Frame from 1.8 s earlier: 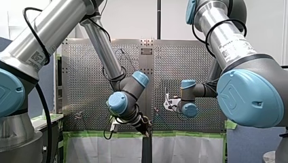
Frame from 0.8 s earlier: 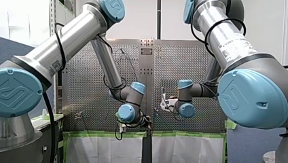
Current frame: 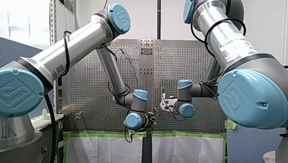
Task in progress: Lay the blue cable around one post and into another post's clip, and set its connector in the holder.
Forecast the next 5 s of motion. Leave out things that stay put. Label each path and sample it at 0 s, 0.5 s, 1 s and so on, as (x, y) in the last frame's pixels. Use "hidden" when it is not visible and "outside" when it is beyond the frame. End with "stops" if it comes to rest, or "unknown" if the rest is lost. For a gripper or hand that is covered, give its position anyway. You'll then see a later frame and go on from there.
robot's left gripper: (152, 120) (153, 113) (152, 109) (152, 116) (151, 116) (148, 118) (146, 117) (146, 115) (149, 111) (150, 111) (149, 114)
robot's right gripper: (172, 101) (172, 101) (172, 101) (173, 101) (174, 102) (180, 107) (186, 108) (186, 114) (186, 112) stops

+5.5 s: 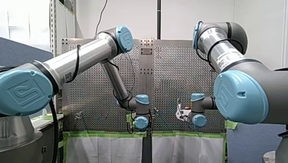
robot's left gripper: (148, 112) (147, 114) (148, 111) (148, 112) (151, 114) (152, 110) (154, 112) (153, 114) (160, 108) (159, 108) (157, 108)

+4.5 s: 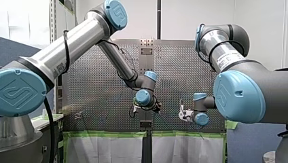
robot's left gripper: (159, 108) (157, 108) (157, 108) (156, 109) (156, 109) (155, 109) (148, 100) (138, 94) (123, 86) (118, 76) (113, 63)

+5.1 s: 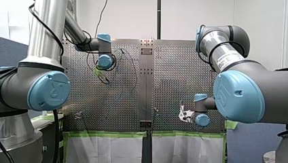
robot's left gripper: (112, 60) (113, 48) (114, 56) (113, 52) (113, 56) (116, 59) (116, 65) stops
robot's right gripper: (190, 114) (190, 115) (190, 115) (189, 115) (189, 115) (190, 115) (194, 115) (197, 112) (196, 101) (198, 86) (199, 78)

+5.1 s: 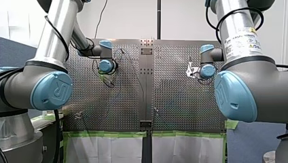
robot's right gripper: (200, 76) (204, 64) (210, 62) (212, 66) (216, 67) (215, 68) (213, 69) (217, 70) stops

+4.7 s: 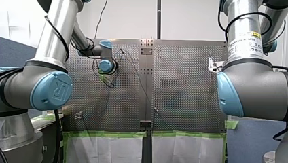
robot's left gripper: (116, 65) (116, 65) (116, 65) (116, 65) (116, 65) (116, 65) (115, 65) (115, 64) (111, 62) (113, 61) (113, 62)

